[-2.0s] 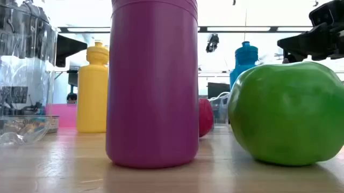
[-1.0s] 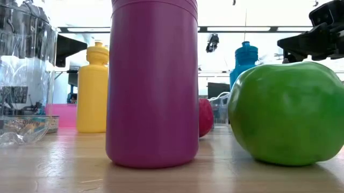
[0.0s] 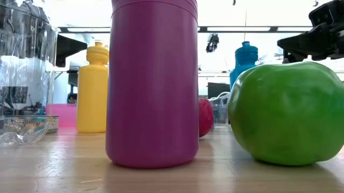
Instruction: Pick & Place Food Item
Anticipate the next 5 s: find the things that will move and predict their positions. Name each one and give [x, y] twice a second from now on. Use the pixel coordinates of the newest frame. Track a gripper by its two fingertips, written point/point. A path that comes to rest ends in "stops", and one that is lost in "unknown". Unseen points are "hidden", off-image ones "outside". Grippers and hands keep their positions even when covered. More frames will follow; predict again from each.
robot's right gripper: [279, 44]/[279, 44] [294, 6]/[294, 6] outside outside outside outside outside [269, 5]/[269, 5] [260, 5]/[260, 6] [262, 7]/[253, 16] [258, 22]/[247, 30]

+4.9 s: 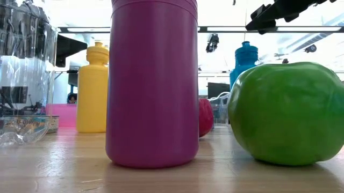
robot's right gripper: [258, 21]/[247, 29] [249, 34]/[241, 39] [248, 35]/[241, 41] [249, 42]/[242, 47] [247, 46]/[239, 50] [245, 43]/[238, 48] [245, 43]/[239, 47] [243, 44]/[240, 46] [243, 44]/[240, 46] [242, 44]/[240, 46] [244, 39]/[242, 40]

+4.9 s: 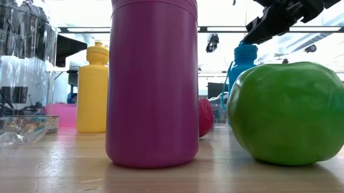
blue water bottle: [246, 88] [248, 69] [245, 55] [245, 48] [257, 73] [259, 89] hidden hidden hidden hidden hidden
robot's right gripper: [244, 42]/[242, 43] [247, 22]/[246, 23] [244, 6]/[244, 8] [246, 18]/[248, 19] [256, 46]/[258, 46] [256, 61]/[258, 61] [255, 73]/[257, 73] [253, 75]/[258, 75] [252, 73]/[261, 73] [251, 56]/[259, 58] [249, 37]/[253, 42]

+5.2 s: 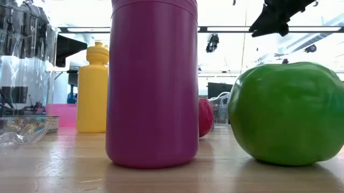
robot's left gripper: [87, 47]/[86, 46] [87, 47]/[86, 46] [87, 47]/[86, 46] [87, 47]/[86, 46] [87, 47]/[86, 46] [87, 47]/[86, 46] [87, 47]/[86, 46] [86, 43]/[86, 43] [81, 13]/[81, 13] [93, 1]/[93, 1] [107, 1]/[107, 1]
robot's right gripper: [248, 31]/[251, 36] [247, 24]/[247, 27] [251, 9]/[250, 10] [250, 11]/[249, 13] [245, 15]/[244, 16] [245, 15]/[244, 16] [242, 26]/[241, 27] [232, 33]/[231, 34] [227, 38]/[227, 39] [218, 65]/[217, 65] [212, 95]/[212, 95]

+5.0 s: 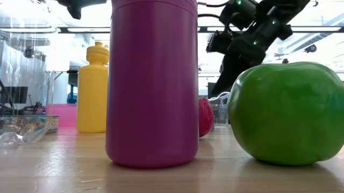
small food can: [202, 123] [202, 123] [202, 123] [202, 123] [203, 123] [205, 123] [207, 123] [210, 123] [215, 124] [220, 124] [222, 124]
robot's right gripper: [212, 95]/[212, 95] [212, 105]/[213, 105] [211, 110]/[211, 110] [209, 114]/[209, 114] [209, 114]/[209, 114] [211, 115]/[212, 116] [213, 117]/[214, 117] [219, 117]/[220, 117] [222, 117]/[223, 117] [227, 116]/[228, 116] [232, 117]/[233, 118]

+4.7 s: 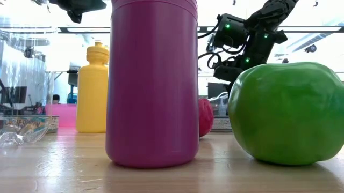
robot's right gripper: [228, 116]/[229, 116] [233, 118]/[233, 118] [231, 116]/[232, 116] [232, 113]/[233, 113] [233, 113]/[234, 113] [234, 114]/[235, 114] [233, 113]/[234, 114] [233, 114]/[234, 114] [234, 115]/[235, 115] [237, 117]/[238, 117] [239, 118]/[240, 118]

